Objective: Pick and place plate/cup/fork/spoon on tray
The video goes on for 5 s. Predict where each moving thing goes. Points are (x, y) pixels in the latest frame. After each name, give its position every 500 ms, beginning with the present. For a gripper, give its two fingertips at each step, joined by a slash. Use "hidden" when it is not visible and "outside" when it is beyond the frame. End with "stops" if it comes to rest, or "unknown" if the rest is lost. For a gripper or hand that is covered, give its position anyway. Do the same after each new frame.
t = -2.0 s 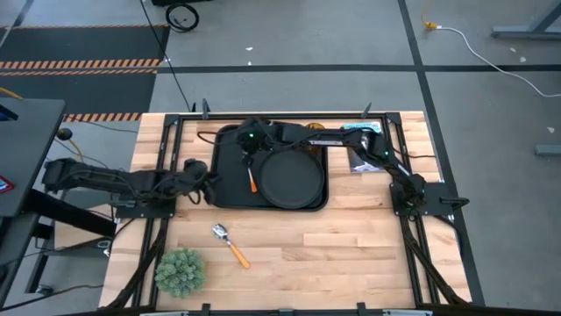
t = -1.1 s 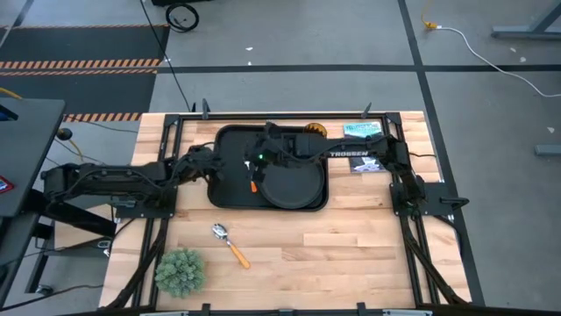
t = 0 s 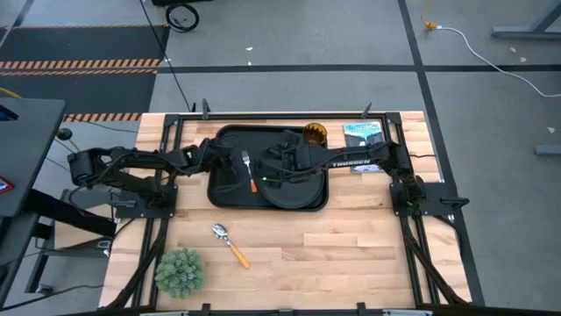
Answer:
robot's left gripper: (232, 154)/(236, 158) (234, 153)/(236, 158) (239, 150)/(241, 154) (239, 147)/(241, 150) (243, 145)/(244, 148) (242, 146)/(243, 149) (242, 151)/(243, 154) (242, 149)/(243, 152) (242, 148)/(243, 151) (243, 146)/(245, 149) (241, 142)/(243, 145)
robot's right gripper: (274, 156)/(275, 151) (278, 165)/(279, 161) (274, 165)/(275, 164) (277, 166)/(278, 165) (275, 167)/(276, 166) (276, 167)/(276, 166) (276, 167)/(277, 166) (275, 171)/(276, 169) stops

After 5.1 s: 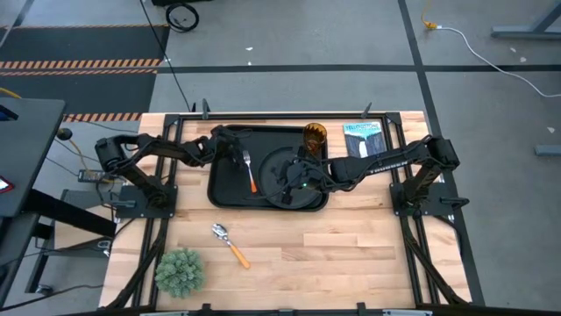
robot's left gripper: (240, 143)/(242, 146) (244, 148)/(245, 151) (246, 149)/(247, 152) (243, 152)/(244, 154) (244, 148)/(244, 151) (244, 149)/(245, 151) (250, 152)/(250, 155) (250, 199)/(250, 201) (246, 204)/(247, 205) (251, 209)/(251, 209) (253, 226)/(253, 227)
robot's right gripper: (272, 171)/(272, 170) (271, 172)/(272, 171) (271, 174)/(271, 172) (270, 174)/(271, 172) (269, 174)/(270, 173) (269, 174)/(270, 173) (274, 158)/(274, 157) (268, 145)/(268, 144) (265, 158)/(265, 157) (268, 153)/(268, 153) (268, 160)/(268, 160)

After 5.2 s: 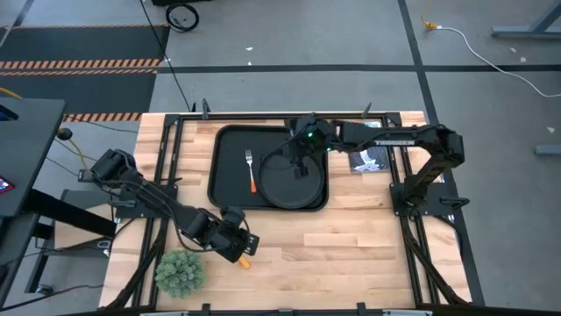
robot's left gripper: (249, 238)/(250, 238) (242, 242)/(243, 242) (240, 253)/(244, 254) (234, 258)/(240, 259) (226, 253)/(238, 252) (227, 248)/(237, 247) (227, 251)/(238, 251) (229, 253)/(235, 255) (229, 247)/(239, 247) (228, 240)/(237, 240) (227, 236)/(236, 238)
robot's right gripper: (273, 155)/(273, 155) (287, 150)/(287, 150) (294, 154)/(294, 154) (294, 155)/(294, 154) (294, 159)/(294, 159) (294, 160)/(294, 159) (294, 160)/(294, 160) (294, 160)/(294, 160) (294, 160)/(294, 160) (294, 163)/(294, 163) (294, 165)/(294, 165)

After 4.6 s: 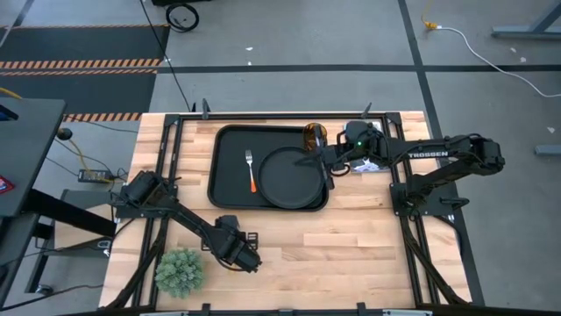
spoon with light orange handle: (231, 247) (232, 248) (232, 248) (232, 248) (232, 248) (231, 248) (231, 243) (232, 210) (234, 182) (235, 168) (234, 170)
robot's left gripper: (229, 240)/(237, 240) (228, 235)/(237, 237) (232, 239)/(240, 239) (231, 242)/(239, 242) (230, 245)/(236, 245) (231, 243)/(233, 243) (231, 236)/(233, 236) (229, 209)/(231, 209) (237, 171)/(239, 171) (237, 157)/(240, 158) (236, 164)/(238, 164)

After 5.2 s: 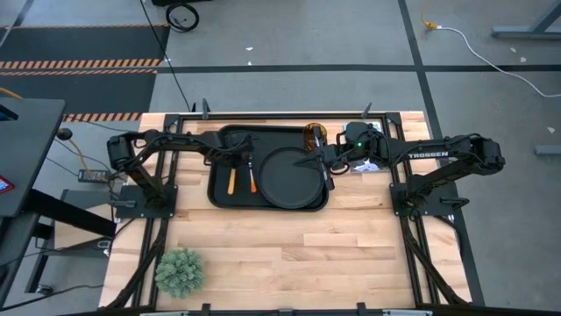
robot's left gripper: (235, 165)/(237, 165) (234, 164)/(237, 164) (239, 161)/(244, 162) (251, 164)/(253, 168) (254, 167)/(255, 169) (255, 167)/(256, 169) (253, 168)/(254, 170) (254, 173)/(255, 175) (256, 183)/(256, 185) (253, 184)/(254, 186) (257, 181)/(258, 184)

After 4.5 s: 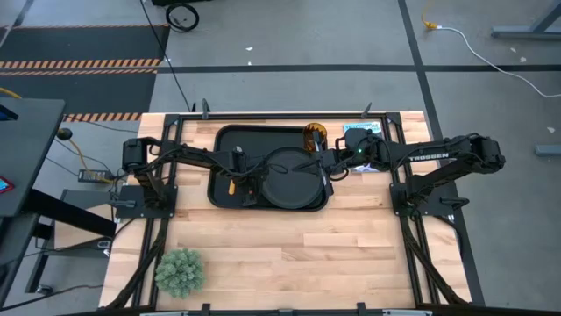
robot's left gripper: (253, 184)/(254, 186) (257, 181)/(258, 184) (247, 177)/(247, 180) (250, 161)/(250, 164) (252, 159)/(252, 162) (254, 163)/(254, 166) (258, 176)/(258, 179) (247, 175)/(247, 177) (232, 179)/(232, 179) (215, 185)/(215, 185) (210, 186)/(210, 186)
robot's right gripper: (293, 170)/(293, 170) (293, 170)/(293, 169) (293, 165)/(293, 165) (314, 152)/(314, 152) (323, 162)/(323, 162) (337, 155)/(337, 154) (344, 152)/(344, 152) (348, 152)/(348, 152) (352, 141)/(352, 141) stops

